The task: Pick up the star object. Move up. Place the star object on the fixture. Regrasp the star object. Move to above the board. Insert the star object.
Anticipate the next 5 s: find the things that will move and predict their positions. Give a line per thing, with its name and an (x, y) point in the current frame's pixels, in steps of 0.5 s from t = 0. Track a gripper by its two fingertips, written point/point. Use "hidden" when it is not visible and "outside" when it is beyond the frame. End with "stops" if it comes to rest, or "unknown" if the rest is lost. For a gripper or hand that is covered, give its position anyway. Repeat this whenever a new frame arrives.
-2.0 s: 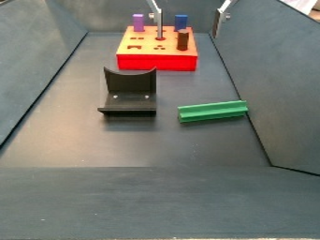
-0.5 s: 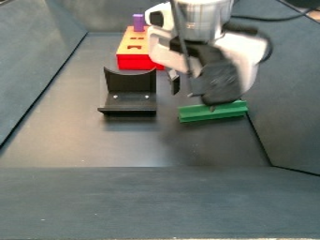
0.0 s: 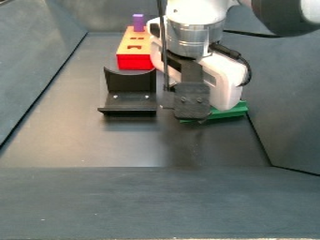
green star-shaped peg: (213, 111) (213, 111) (210, 106) (210, 99) (210, 92) (210, 85) (213, 66) (217, 45) (216, 28) (187, 28) (165, 28)
gripper: (174, 99)/(200, 119) (179, 103)/(197, 126) (183, 109)/(191, 120) (181, 106)/(189, 116) (181, 102)/(189, 112) (183, 87)/(192, 97) (184, 71)/(193, 80) (186, 51)/(197, 59) (185, 33)/(197, 40) (163, 35)/(178, 42) (147, 36)/(164, 42)

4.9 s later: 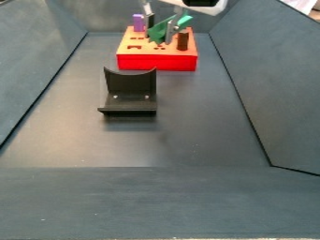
green star-shaped peg: (169, 28) (150, 26) (133, 16) (127, 15) (128, 34) (129, 50) (130, 66) (131, 76) stops
gripper: (150, 36)/(167, 42) (136, 37)/(155, 41) (117, 33)/(138, 35) (116, 32)/(137, 31) (120, 60)/(139, 59) (122, 89)/(138, 88) (121, 99)/(137, 99) (108, 89)/(145, 88) (102, 62)/(143, 62) (99, 26)/(142, 24) outside

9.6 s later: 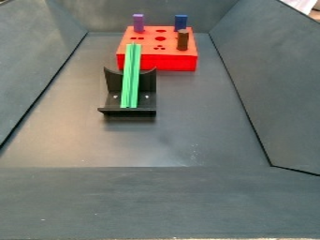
green star-shaped peg: (131, 76) (131, 76) (131, 76) (131, 76) (131, 75) (133, 66) (138, 44) (141, 15) (144, 2) hidden hidden
gripper: outside outside (114, 14)/(156, 11) (114, 42)/(152, 40) (114, 63)/(149, 60) (126, 55)/(142, 54) (129, 30)/(146, 29) outside outside outside outside

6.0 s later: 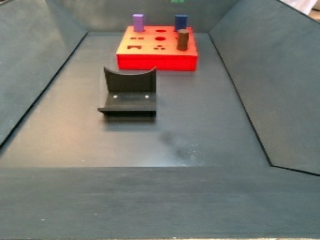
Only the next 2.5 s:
green star-shaped peg: (178, 0) (181, 5) (184, 9) (185, 12) (184, 14) (185, 19)
gripper: outside outside outside outside/(193, 1) outside/(190, 2) (179, 9)/(190, 11)

